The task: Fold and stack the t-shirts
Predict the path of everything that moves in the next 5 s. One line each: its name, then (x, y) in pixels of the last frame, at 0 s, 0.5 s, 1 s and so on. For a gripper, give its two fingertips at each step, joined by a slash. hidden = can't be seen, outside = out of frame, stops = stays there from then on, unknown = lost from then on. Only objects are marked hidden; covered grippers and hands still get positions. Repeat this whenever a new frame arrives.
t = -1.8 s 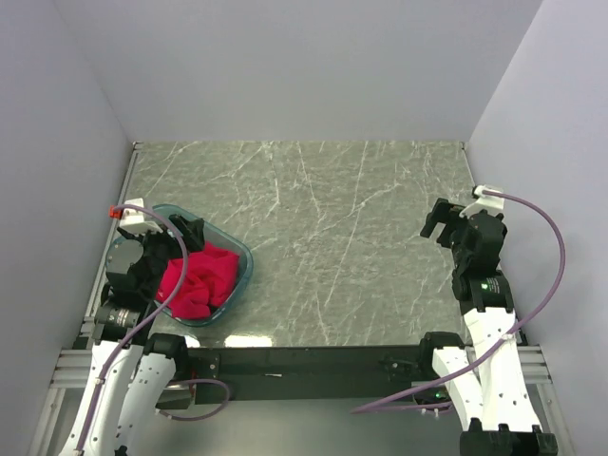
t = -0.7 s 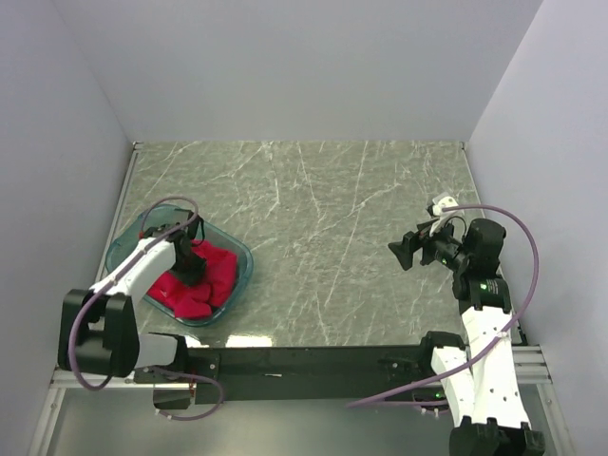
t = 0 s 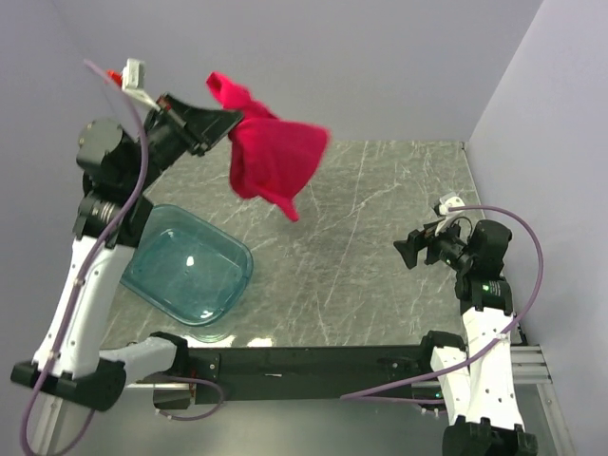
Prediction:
red t-shirt: (273, 152) (308, 192) (316, 267) stops
teal plastic bin: (180, 265) (180, 265) (180, 265) (180, 265) (180, 265) (171, 224) (163, 187) (157, 178) (152, 182) stops
robot's left gripper: (240, 112)/(240, 112) (300, 142)/(302, 142) (244, 186)/(274, 187) (197, 250)/(218, 222) (212, 247)/(229, 224) (215, 237)/(218, 235) (206, 198)/(209, 198) (189, 188)/(196, 189) (171, 156)/(207, 156) (235, 267)/(256, 258) (246, 272)/(266, 264)
robot's right gripper: (396, 241)/(423, 226) (400, 240)/(427, 226) (397, 242)/(423, 226) (393, 247)/(418, 231) (393, 247)/(418, 231) (394, 247)/(418, 230) (394, 247)/(418, 230) (392, 249)/(416, 231) (369, 274)/(383, 247) (341, 267)/(355, 249) (339, 269)/(353, 257)

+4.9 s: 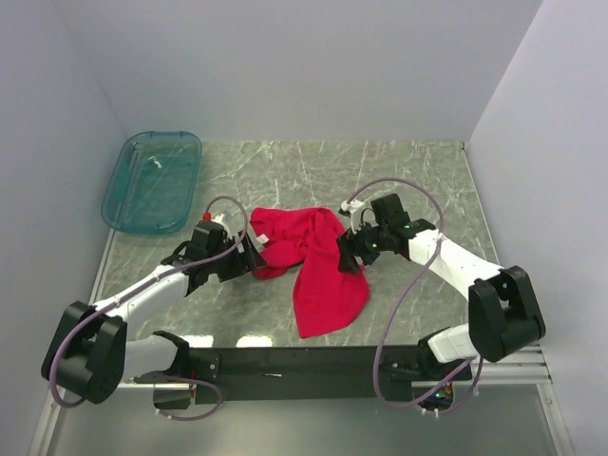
red t-shirt: (316, 268) (320, 261) (328, 245) (336, 223) (337, 197) (351, 190) (357, 234) (353, 259) (353, 259) (347, 275) (342, 289)
robot's left gripper: (244, 272)/(266, 263) (255, 270)/(269, 266) (248, 241)/(248, 241) (215, 210)/(215, 210) (222, 182)/(222, 182) (201, 122)/(201, 122) (213, 231)/(240, 232) (224, 238)/(250, 236) (237, 256)/(262, 249) (215, 247)/(242, 239) (250, 238)/(272, 234)
robot's right gripper: (338, 269)/(353, 255) (343, 268)/(349, 263) (380, 219)/(380, 219) (451, 188)/(451, 188) (441, 167)/(441, 167) (466, 130)/(466, 130) (418, 230)/(447, 213) (373, 273)/(385, 249) (344, 298)/(352, 278) (334, 305)/(334, 305) (364, 320)/(361, 310)

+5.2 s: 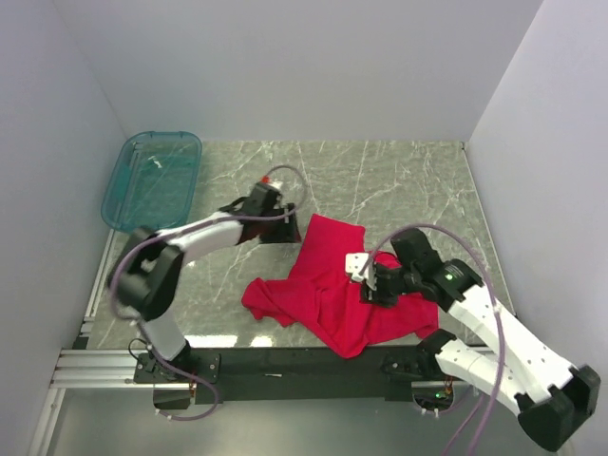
red t-shirt: (342, 293) (342, 293) (313, 248) (285, 212) (281, 207) (281, 207) (281, 207) (281, 207) (281, 207) (282, 211) (296, 262)
robot's left gripper: (282, 241)/(301, 240) (310, 244)/(317, 245) (295, 172)/(295, 172) (240, 151)/(266, 148) (235, 261)/(255, 249) (245, 251)/(261, 234) (236, 242)/(255, 226) (243, 274)/(260, 261) (253, 269)/(271, 255) (239, 273)/(256, 258) (222, 266)/(241, 250)
robot's right gripper: (359, 301)/(359, 290) (358, 292)/(359, 282) (364, 279)/(367, 269) (364, 267)/(368, 258) (345, 244)/(350, 236) (345, 253)/(345, 244) (337, 286)/(337, 286) (335, 279)/(334, 262) (343, 258)/(342, 243) (339, 247)/(339, 247) (342, 315)/(334, 292)

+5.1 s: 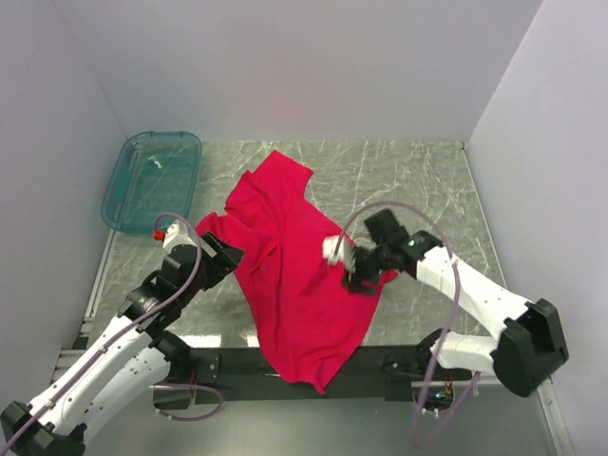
red t-shirt: (298, 272) (298, 272) (306, 262) (320, 246) (342, 212) (346, 205) (346, 205) (346, 207) (331, 244) (321, 258) (321, 258)
robot's left gripper: (223, 267)/(242, 251) (230, 258)/(253, 246) (232, 256)/(255, 244) (227, 262)/(249, 249) (231, 262)/(253, 249) (245, 249)/(268, 239) (219, 255)/(243, 243) (213, 267)/(237, 253) (217, 265)/(241, 251) (228, 230)/(253, 219) (239, 200)/(261, 192)
robot's right gripper: (347, 292)/(347, 270) (356, 244)/(367, 234) (352, 260)/(361, 252) (378, 231)/(378, 231) (385, 199)/(410, 186) (353, 271)/(359, 249) (292, 233)/(305, 219) (299, 247)/(299, 247) (317, 323)/(311, 299) (367, 237)/(382, 225) (417, 239)/(436, 238)

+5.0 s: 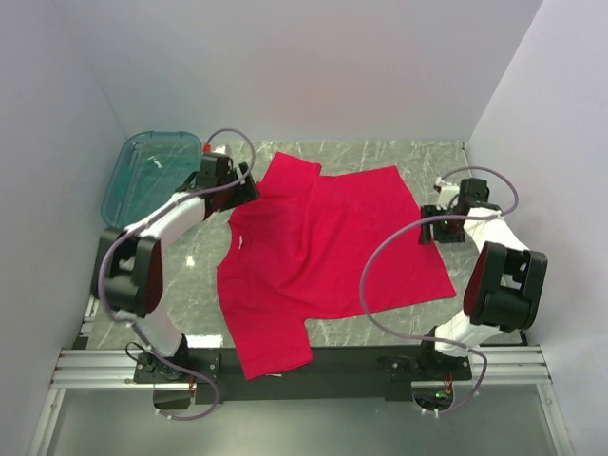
red t-shirt: (321, 258) (321, 258) (334, 260) (349, 266) stops
robot's left gripper: (237, 202)/(260, 195) (211, 226)/(239, 218) (213, 245)/(238, 236) (223, 245)/(247, 235) (255, 175)/(274, 169) (264, 164)/(280, 156) (274, 161)/(285, 155) (278, 164)/(284, 163) (275, 175)/(275, 175) (268, 155)/(268, 155) (270, 159)/(270, 159)
robot's right gripper: (420, 242)/(439, 241) (430, 263)/(436, 262) (455, 280)/(455, 280) (468, 300)/(489, 300) (415, 245)/(440, 233) (402, 235)/(419, 226) (402, 237)/(418, 229) (405, 236)/(421, 228) (406, 238)/(422, 231) (407, 240)/(422, 233) (440, 211)/(455, 213)

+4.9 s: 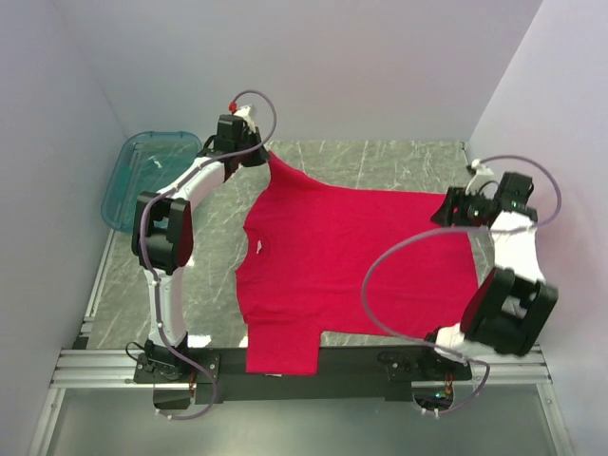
robot's left gripper: (270, 157)/(270, 157) (270, 158)/(270, 158) (270, 153)/(270, 153) (270, 151)/(270, 151) (271, 152)/(271, 152) (267, 147)/(267, 147) (264, 141)/(264, 141) (264, 152)/(264, 152) (262, 156)/(262, 156) (262, 169)/(262, 169) (262, 173)/(262, 173)
robot's right gripper: (432, 219)/(448, 220) (449, 200)/(463, 202) (446, 202)/(457, 203) (449, 197)/(460, 199) (452, 198)/(452, 198) (455, 196)/(455, 196) (456, 192)/(456, 192) (463, 190)/(463, 190) (465, 200)/(465, 200) (463, 202)/(463, 202) (462, 205)/(462, 205)

